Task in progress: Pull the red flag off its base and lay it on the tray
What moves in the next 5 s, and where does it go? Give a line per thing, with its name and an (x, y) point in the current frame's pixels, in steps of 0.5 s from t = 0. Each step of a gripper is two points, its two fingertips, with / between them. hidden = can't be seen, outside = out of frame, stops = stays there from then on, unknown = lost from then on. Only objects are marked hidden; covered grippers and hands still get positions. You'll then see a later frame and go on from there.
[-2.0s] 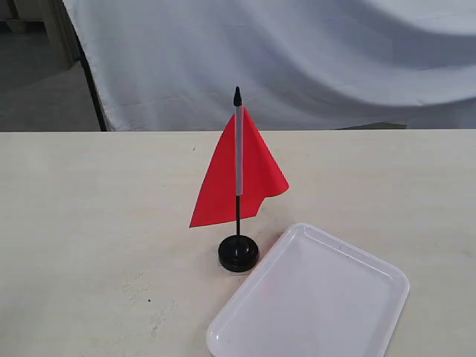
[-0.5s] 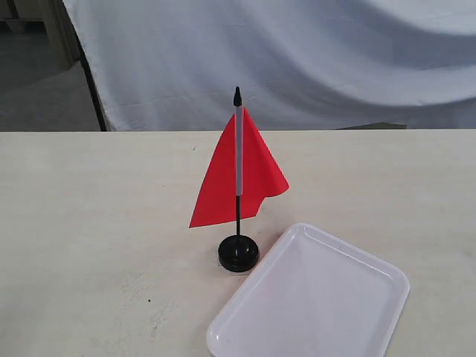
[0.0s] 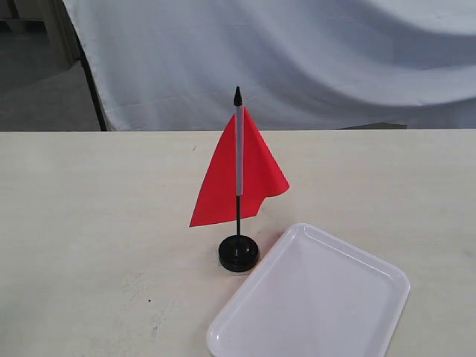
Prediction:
red flag on a pole: (238, 170) (238, 170) (238, 170) (238, 170) (238, 170) (237, 173) (238, 166) (250, 162) (298, 192) (312, 223) (302, 256)
robot's right gripper: outside outside (358, 190)/(358, 190) (304, 202)/(319, 192) (286, 217)/(332, 184) (247, 209)/(287, 179) (239, 180)/(264, 161) (243, 155)/(245, 153) (371, 134)/(373, 131) (381, 204)/(379, 201) (372, 243)/(361, 228)

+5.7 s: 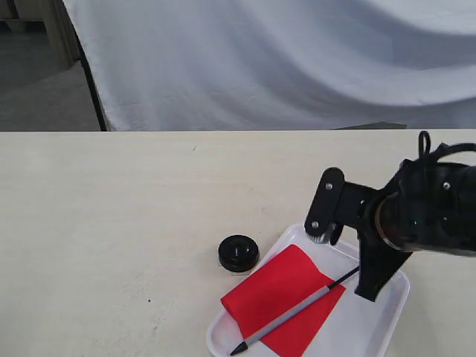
robot's right gripper: (394, 202)/(394, 201) (451, 192)/(451, 192) outside outside outside outside outside outside stops

